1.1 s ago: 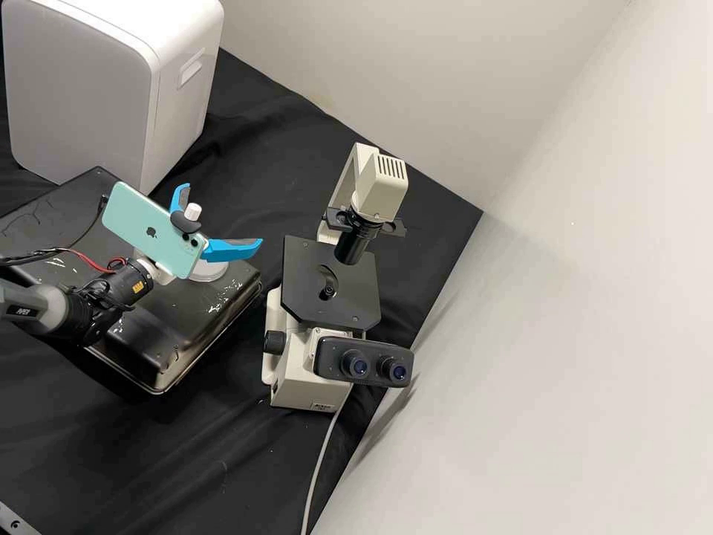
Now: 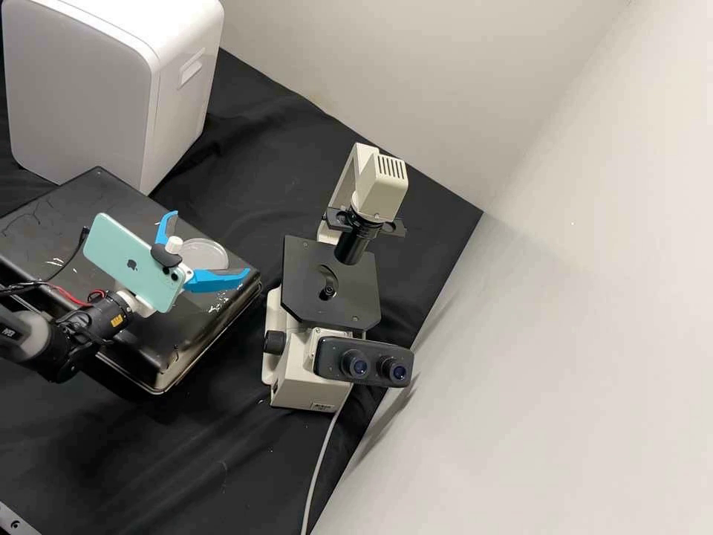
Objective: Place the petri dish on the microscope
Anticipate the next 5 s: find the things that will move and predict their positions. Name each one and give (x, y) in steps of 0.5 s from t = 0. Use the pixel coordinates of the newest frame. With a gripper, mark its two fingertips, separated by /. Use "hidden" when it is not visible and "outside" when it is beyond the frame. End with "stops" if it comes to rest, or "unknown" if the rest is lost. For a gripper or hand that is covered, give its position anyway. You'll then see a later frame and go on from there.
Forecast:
clear plastic petri dish: (202, 260) (202, 260) (202, 260) (202, 260) (202, 260) (204, 260) (209, 261) (212, 262) (213, 263) (216, 263) (222, 258)
blue two-finger gripper: (177, 212)/(250, 269) (175, 222)/(247, 276) (174, 232)/(244, 284) (178, 227)/(249, 281) (182, 224)/(252, 279) (187, 226)/(251, 276) (195, 228)/(248, 271) (203, 229)/(248, 270) (204, 230)/(249, 271) (207, 229)/(253, 271) (214, 221)/(261, 267)

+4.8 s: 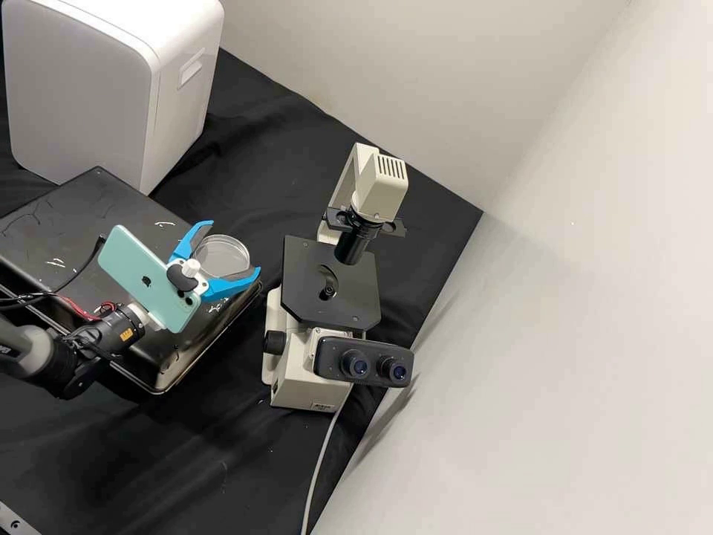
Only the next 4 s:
clear plastic petri dish: (222, 259) (224, 257) (237, 261) (257, 268) (274, 275) (290, 279) (307, 280) (316, 276) (322, 273)
blue two-finger gripper: (213, 222)/(260, 267) (216, 219)/(263, 267) (230, 223)/(276, 272) (252, 232)/(295, 280) (270, 239)/(311, 287) (288, 243)/(325, 292) (305, 244)/(341, 292) (313, 240)/(349, 286) (317, 239)/(354, 283)

